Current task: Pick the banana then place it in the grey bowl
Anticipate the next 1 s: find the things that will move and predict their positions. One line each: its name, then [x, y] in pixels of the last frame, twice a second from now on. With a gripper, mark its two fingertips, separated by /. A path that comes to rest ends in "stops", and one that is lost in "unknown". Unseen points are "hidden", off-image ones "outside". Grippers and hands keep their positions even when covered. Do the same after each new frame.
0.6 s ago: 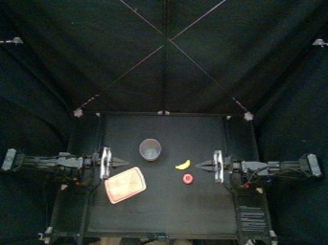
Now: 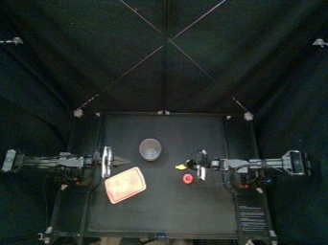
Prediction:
right gripper: [184, 166]/[185, 164] [185, 170]/[190, 157] [180, 172]/[183, 158]

